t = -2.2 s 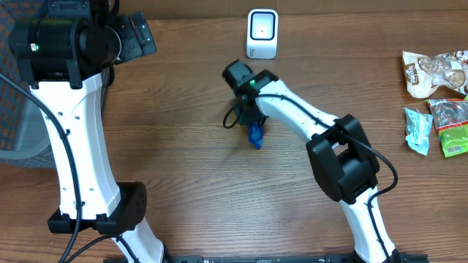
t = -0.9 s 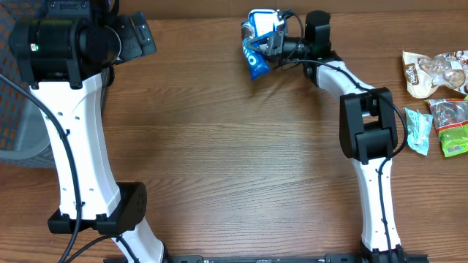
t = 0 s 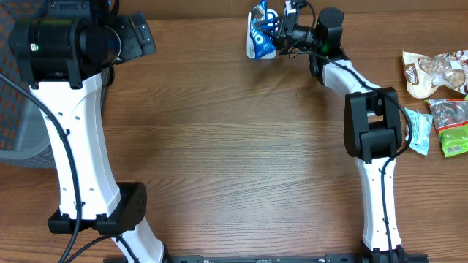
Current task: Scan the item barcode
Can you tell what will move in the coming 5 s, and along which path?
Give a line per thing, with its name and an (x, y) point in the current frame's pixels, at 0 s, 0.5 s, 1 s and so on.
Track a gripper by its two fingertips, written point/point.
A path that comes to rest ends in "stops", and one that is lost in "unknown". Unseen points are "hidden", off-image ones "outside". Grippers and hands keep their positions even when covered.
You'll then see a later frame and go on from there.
blue cookie packet: (261, 29) (258, 23) (252, 19) (243, 18) (245, 16) (245, 14) (245, 13) (251, 18) (296, 19) (367, 57) (442, 104)
robot's right gripper: (256, 25)/(256, 28) (253, 17)/(253, 20) (246, 10)/(245, 14) (239, 11)/(239, 15) (241, 9)/(240, 13) (242, 9)/(241, 13) (242, 8)/(241, 12) (244, 8)/(243, 12) (290, 4)/(290, 6) (385, 50)/(389, 52) (457, 81)/outside

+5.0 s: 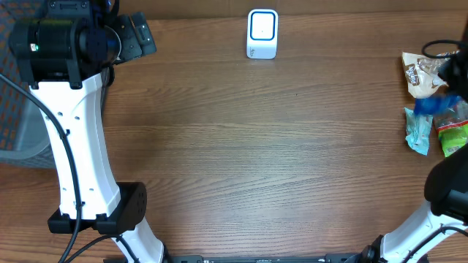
robot's left gripper: (97, 55)/(143, 38) (96, 55)/(143, 38) (97, 55)/(143, 38) (97, 55)/(143, 38) (96, 55)/(143, 38) (97, 55)/(143, 38) (97, 55)/(143, 38) (97, 55)/(143, 38) (96, 55)/(142, 38) (87, 19)/(140, 11) (90, 93)/(142, 90)
robot's right gripper: (457, 81)/outside (434, 47)/(457, 63) (446, 70)/outside (447, 74)/outside (384, 83)/(436, 83) (349, 143)/(389, 141) (343, 149)/(382, 145) stops

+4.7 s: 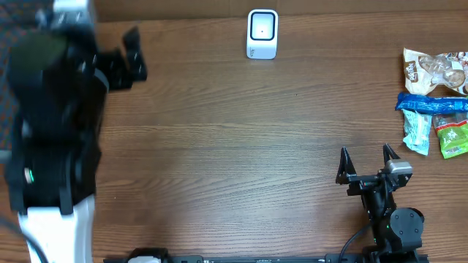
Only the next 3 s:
robot's left gripper: (74, 45)/(130, 39) (101, 124)/(151, 122) (127, 149)/(169, 148) (134, 154)/(173, 154) stops

